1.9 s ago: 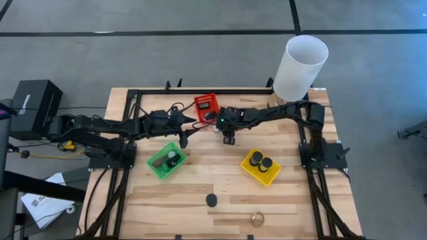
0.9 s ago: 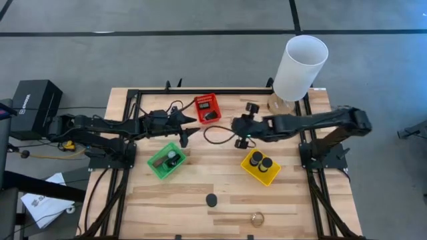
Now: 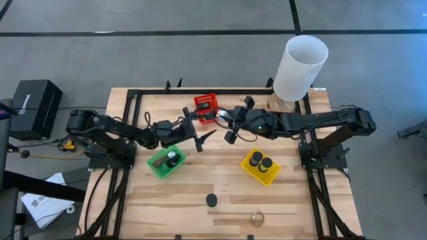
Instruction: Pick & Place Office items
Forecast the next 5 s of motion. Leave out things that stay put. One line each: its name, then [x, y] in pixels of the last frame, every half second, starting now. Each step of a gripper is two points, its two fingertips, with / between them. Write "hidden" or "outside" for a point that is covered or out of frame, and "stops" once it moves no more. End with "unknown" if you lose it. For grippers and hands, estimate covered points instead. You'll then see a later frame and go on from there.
silver wristwatch: [221, 114] [220, 115] [220, 114] [219, 117] [217, 119] [216, 122] [215, 123] [213, 125] [199, 133] [181, 143] hidden
robot's left gripper: [210, 116]/[215, 129] [215, 107]/[221, 121] [215, 101]/[222, 114] [214, 99]/[221, 112] [213, 98]/[220, 111] [213, 99]/[220, 112] [213, 100]/[220, 114] [217, 113]/[219, 117] [207, 122]/[207, 122] [172, 147]/[172, 147] [167, 152]/[168, 153]
robot's right gripper: [221, 116]/[223, 113] [220, 115]/[221, 112] [219, 114]/[221, 111] [211, 117]/[213, 113] [211, 118]/[213, 114] [210, 124]/[215, 113] [227, 126]/[231, 115] [248, 122]/[251, 117] [244, 118]/[244, 117] [242, 112]/[242, 112] [237, 112]/[237, 112]

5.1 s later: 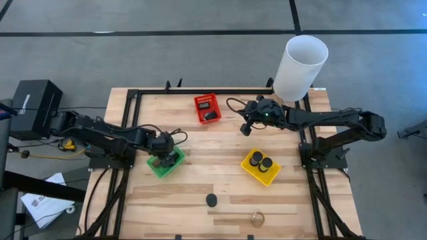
robot's left gripper: [166, 152]/[167, 153] [170, 146]/[173, 151] [186, 136]/[188, 141] [191, 133]/[193, 139] [194, 126]/[196, 132] [198, 118]/[199, 124] stops
robot's right gripper: [237, 112]/[237, 112] [237, 112]/[237, 112] [234, 118]/[235, 115] [229, 133]/[232, 124] [228, 159]/[228, 150] [234, 196]/[234, 187] [257, 222]/[260, 213] [257, 218]/[259, 209] [258, 216]/[260, 208] [257, 212]/[257, 209] [254, 188]/[254, 187]

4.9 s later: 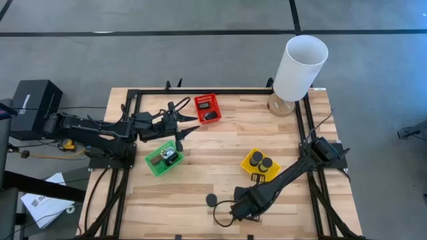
gold wristwatch: hidden hidden [242, 124] [230, 116] [211, 121] [209, 123] [208, 125] [206, 127] [197, 124] hidden hidden
robot's left gripper: [199, 119]/[200, 126] [199, 119]/[200, 126] [199, 119]/[200, 126] [201, 124]/[202, 131] [208, 122]/[211, 132] [209, 125]/[211, 133] [210, 130]/[211, 134] [211, 132]/[211, 133] [204, 126]/[204, 126] [177, 137]/[177, 137] [169, 155]/[170, 156]
robot's right gripper: [253, 197]/[253, 196] [250, 158]/[250, 158] [242, 120]/[242, 120] [232, 111]/[232, 110] [211, 116]/[211, 116] [208, 118]/[208, 118] [207, 121]/[207, 121] [207, 124]/[208, 121] [209, 127]/[210, 120] stops

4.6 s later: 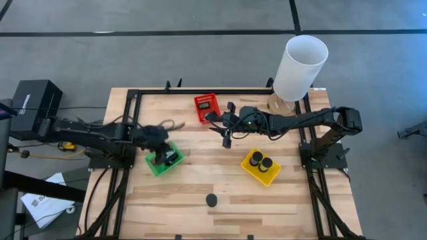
robot's left gripper: [174, 145]/[174, 145] [169, 153]/[170, 154] [173, 149]/[174, 152] [187, 140]/[187, 144] [187, 140]/[187, 144] [188, 139]/[188, 143] [188, 140]/[188, 144] [186, 149]/[186, 153] stops
robot's right gripper: [209, 128]/[210, 121] [209, 128]/[210, 121] [209, 127]/[210, 121] [209, 129]/[210, 122] [210, 151]/[208, 139] [219, 196]/[211, 185] [207, 211]/[200, 200] [208, 211]/[202, 200] [207, 206]/[202, 195] stops

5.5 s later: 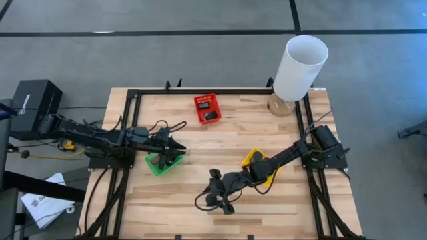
small jar with black lid: [211, 200] [211, 200] [211, 200] [211, 200] [211, 198] [208, 195] [207, 193] [207, 191] [216, 179] [241, 177] [258, 177]
robot's right gripper: [207, 206]/[204, 194] [209, 208]/[205, 196] [209, 208]/[205, 196] [210, 207]/[206, 195] [210, 205]/[206, 193] [207, 200]/[204, 189] [206, 197]/[203, 187] [205, 196]/[203, 185] [213, 185]/[212, 174] [240, 185]/[240, 174] [256, 188]/[258, 177]

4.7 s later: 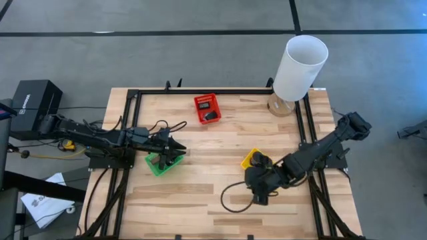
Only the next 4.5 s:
small jar with black lid: [251, 176] [263, 177] [263, 174] [264, 173] [266, 174] hidden [266, 174] stops
robot's left gripper: [186, 149]/[186, 152] [187, 149]/[186, 152] [187, 148]/[186, 152] [187, 149]/[186, 152] [187, 149]/[186, 152] [187, 148]/[186, 152] [187, 148]/[186, 152] [186, 148]/[186, 152] [170, 137]/[169, 141] [166, 134]/[165, 139]
robot's right gripper: [248, 187]/[248, 177] [259, 184]/[260, 174] [257, 177]/[259, 167] [258, 177]/[261, 167] [260, 182]/[264, 169] [250, 186]/[249, 175] [253, 156]/[253, 155] [262, 140]/[262, 140] [274, 137]/[274, 137] [278, 139]/[278, 139]

